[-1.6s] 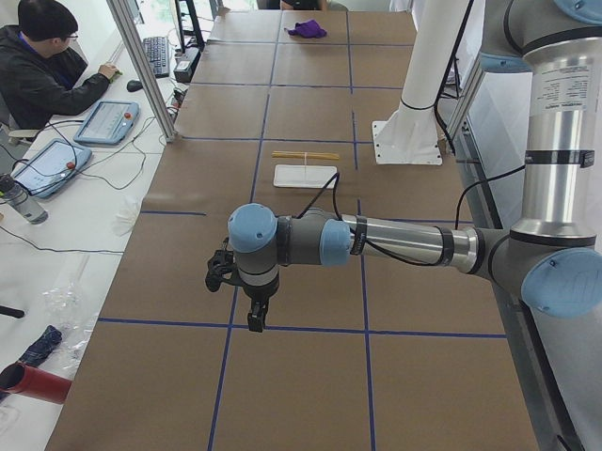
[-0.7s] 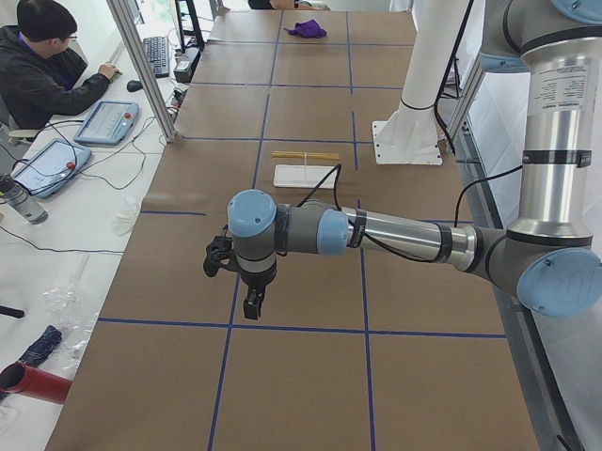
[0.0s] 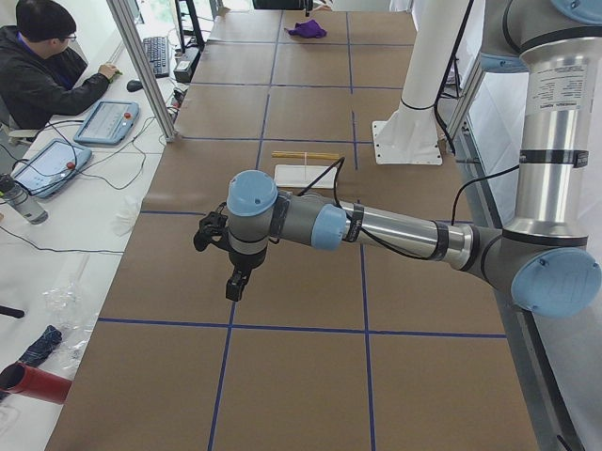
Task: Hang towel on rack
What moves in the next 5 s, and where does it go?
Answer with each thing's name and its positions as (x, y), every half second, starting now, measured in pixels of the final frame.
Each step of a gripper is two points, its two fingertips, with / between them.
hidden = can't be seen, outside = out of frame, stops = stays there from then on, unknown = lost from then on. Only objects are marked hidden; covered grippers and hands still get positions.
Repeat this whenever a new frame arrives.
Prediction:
purple towel: (307, 30) (307, 30) (307, 30) (298, 29) (286, 29) (281, 45) (276, 61) (275, 75) (283, 82) (291, 89) (297, 93)
robot's left gripper: (237, 296)/(253, 266) (237, 296)/(253, 266) (238, 297)/(253, 266) (238, 296)/(253, 265) (217, 278)/(238, 251) (213, 235)/(232, 209) (235, 174)/(244, 148) (263, 131)/(260, 107) (277, 117)/(266, 97) (285, 110)/(270, 94) (292, 107)/(277, 93)
robot's right gripper: (307, 18)/(301, 9) (313, 26)/(306, 19) (312, 29)/(308, 25) (306, 27)/(306, 26) (286, 19)/(285, 18) (271, 30)/(270, 30) (270, 48)/(270, 48) (275, 64)/(274, 64) (290, 70)/(289, 70) (298, 76)/(298, 76) (299, 77)/(299, 77)

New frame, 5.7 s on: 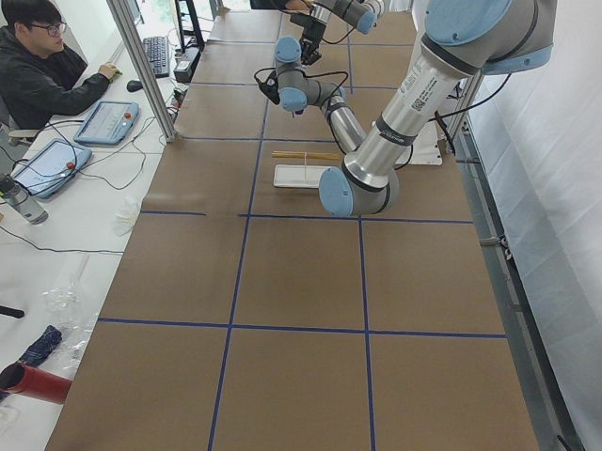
purple towel: (297, 94) (294, 107) (291, 120) (293, 131) (294, 144) (290, 159) (290, 166) stops
robot's left gripper: (290, 101)/(285, 96) (287, 99)/(287, 98) (288, 101)/(288, 100) (293, 114)/(292, 113) (290, 140)/(290, 140) (287, 175)/(286, 174) (284, 185)/(283, 183) (284, 202)/(281, 181) (264, 244)/(274, 222) (246, 296)/(263, 271) (260, 325)/(273, 295)
robot's right gripper: (299, 77)/(299, 76) (299, 76)/(299, 76) (306, 82)/(298, 78) (305, 78)/(293, 68) (289, 65)/(278, 55) (283, 44)/(272, 36) (283, 38)/(272, 30) (285, 28)/(276, 20) (296, 15)/(292, 7) (304, 10)/(301, 2) (303, 9)/(301, 2)

